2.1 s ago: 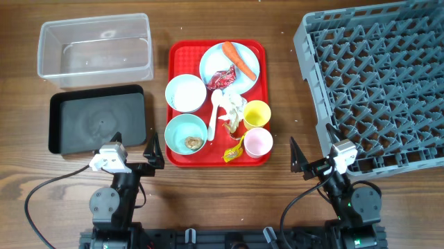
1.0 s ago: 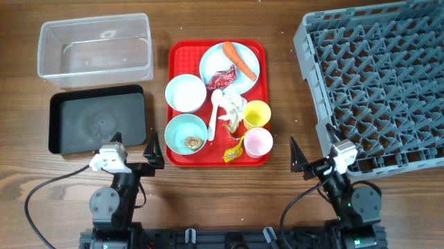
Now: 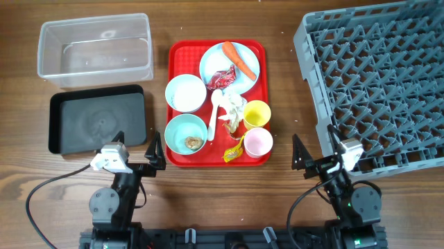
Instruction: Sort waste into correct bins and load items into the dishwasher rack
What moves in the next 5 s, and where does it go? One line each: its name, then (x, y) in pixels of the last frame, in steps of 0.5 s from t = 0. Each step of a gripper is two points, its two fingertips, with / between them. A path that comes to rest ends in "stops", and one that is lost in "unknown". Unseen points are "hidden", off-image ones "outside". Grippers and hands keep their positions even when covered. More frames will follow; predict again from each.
light blue bowl: (186, 93) (186, 93) (186, 93) (186, 93) (186, 93) (168, 99) (123, 115) (109, 110) (100, 100) (92, 93) (95, 99)
white rice: (187, 98) (187, 98) (187, 98) (187, 98) hidden hidden (114, 121) (104, 119) (96, 122) (91, 125) (91, 125)
robot's left gripper: (123, 132)/(157, 132) (129, 130)/(160, 131) (125, 92)/(160, 84) (140, 82)/(172, 75) (199, 103)/(219, 108) (205, 97)/(205, 97) (153, 92)/(153, 92) (113, 98)/(113, 98) (87, 88)/(87, 88) (85, 84)/(85, 84) (89, 88)/(89, 88)
robot's right gripper: (295, 135)/(327, 126) (293, 121)/(330, 105) (275, 67)/(308, 53) (266, 65)/(296, 59) (267, 75)/(296, 70) (267, 75)/(296, 70) (267, 74)/(296, 70) (267, 74)/(296, 69) (267, 77)/(296, 73) (267, 80)/(296, 77) (267, 80)/(296, 78)

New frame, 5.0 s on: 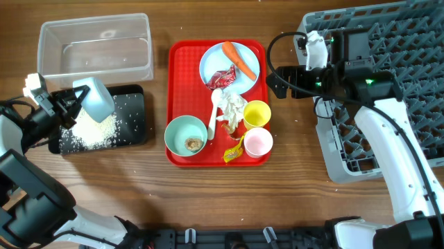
light blue bowl: (95, 99) (167, 70) (187, 91) (185, 95) (185, 95) (185, 92) stops
mint green bowl: (186, 136) (186, 136) (186, 136) (186, 136) (189, 136) (181, 133) (112, 95) (103, 92) (162, 92) (184, 129) (185, 129)
brown food scrap: (194, 144) (194, 144) (194, 144) (194, 144) (196, 145) (184, 141) (110, 100) (101, 116) stops
robot's left gripper: (89, 88)/(89, 88) (184, 69)/(184, 69) (200, 95)/(200, 95) (194, 104)/(218, 110) (210, 141)/(212, 141) (201, 137)/(201, 137) (122, 84)/(122, 84) (97, 87)/(97, 87) (159, 89)/(159, 89) (203, 134)/(203, 134) (207, 98)/(230, 106)

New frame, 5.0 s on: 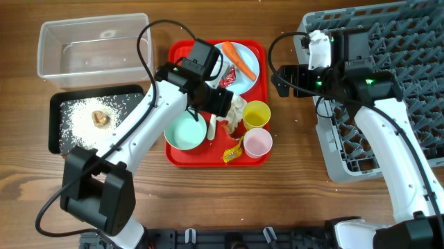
crumpled white napkin: (232, 109) (232, 109) (213, 87) (186, 57) (136, 66) (132, 68) stops
red wrapper: (222, 78) (222, 78) (222, 78) (222, 78) (222, 78) (222, 78) hidden (176, 54) (110, 39) (112, 53) (112, 53)
robot's left gripper: (206, 101)/(229, 109) (212, 105)/(229, 110) (229, 117)/(238, 121) (204, 70)/(204, 70) (105, 36)/(134, 30) (189, 44)/(218, 53) (216, 76)/(225, 80) (188, 39)/(188, 39) (94, 55)/(125, 45) (198, 127)/(225, 137) (223, 148)/(239, 161)

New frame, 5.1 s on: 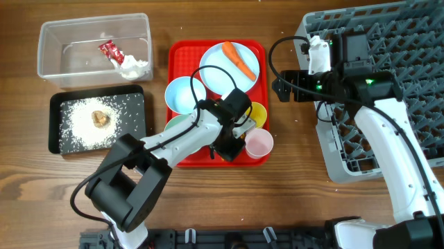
yellow wrapper: (233, 148) (162, 93) (101, 46) hidden hidden (98, 51) stops
orange carrot: (238, 60) (238, 60) (238, 60) (238, 60) (238, 60) (238, 60) (235, 63) (232, 65) (191, 66) (131, 75) (105, 116)
robot's left gripper: (229, 152)/(233, 155) (196, 71)/(196, 71) (95, 56)/(123, 46) (139, 38)/(170, 35) (205, 38)/(236, 37) (222, 48)/(247, 44) (231, 64)/(252, 60) (236, 64)/(238, 64) (217, 50)/(220, 49) (130, 66)/(134, 65) (108, 118)/(112, 117)
robot's right gripper: (274, 85)/(305, 84) (274, 85)/(305, 84) (273, 82)/(304, 81) (273, 75)/(304, 73) (275, 75)/(306, 72) (276, 80)/(308, 78) (276, 81)/(308, 78) (277, 82)/(309, 81) (277, 82)/(309, 80) stops

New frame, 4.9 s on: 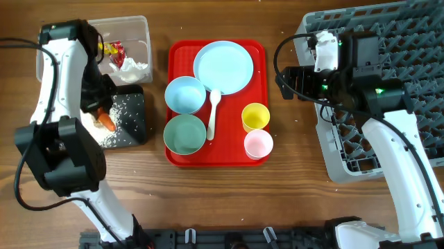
orange carrot: (101, 113) (115, 121) stops
yellow cup: (255, 117) (255, 117) (255, 117) (255, 117) (255, 117) (255, 117) (254, 115) (248, 98) (238, 63) (240, 58) (254, 57)
robot's left gripper: (102, 116)/(106, 115) (111, 129)/(127, 118) (109, 91)/(133, 77) (160, 78)/(191, 75) (220, 88)/(245, 91) (242, 110)/(252, 112) (245, 113)/(249, 113) (223, 77)/(224, 77) (230, 58)/(230, 58) (239, 62)/(239, 62) (239, 62)/(240, 62)
robot's right gripper: (277, 78)/(309, 76) (277, 80)/(310, 78) (277, 72)/(309, 72) (256, 67)/(288, 66) (309, 70)/(341, 82) (317, 75)/(350, 87) (317, 76)/(350, 88) (302, 73)/(333, 77) (260, 69)/(270, 54) (233, 70)/(238, 56) (234, 68)/(238, 57)

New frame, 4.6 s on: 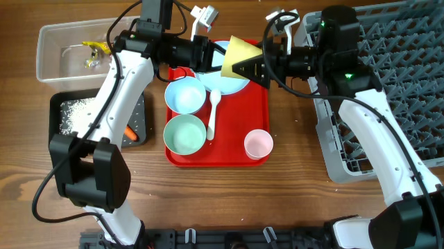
yellow cup: (241, 59) (257, 56) (279, 60) (332, 89) (380, 116) (377, 121) (373, 126) (370, 130) stops
pink cup: (259, 144) (259, 144) (259, 144) (259, 144) (259, 144) (259, 144) (259, 144) (259, 144) (258, 138) (254, 109) (248, 78)
robot's left gripper: (239, 62)/(239, 62) (239, 62)/(240, 61) (238, 61)/(239, 61) (217, 73)/(220, 73) (215, 77)/(217, 77) (212, 78)/(215, 78) (212, 78)/(215, 78) (238, 105)/(246, 108) (249, 133)/(254, 137) (246, 85)/(246, 85) (247, 59)/(247, 59)
robot's right gripper: (234, 68)/(238, 57) (235, 67)/(239, 56) (264, 61)/(272, 58) (329, 87)/(346, 96) (370, 110)/(393, 122) (367, 122)/(390, 134) (363, 118)/(393, 134) (381, 93)/(413, 111) (380, 94)/(413, 111) (339, 73)/(366, 78) (261, 64)/(279, 53)

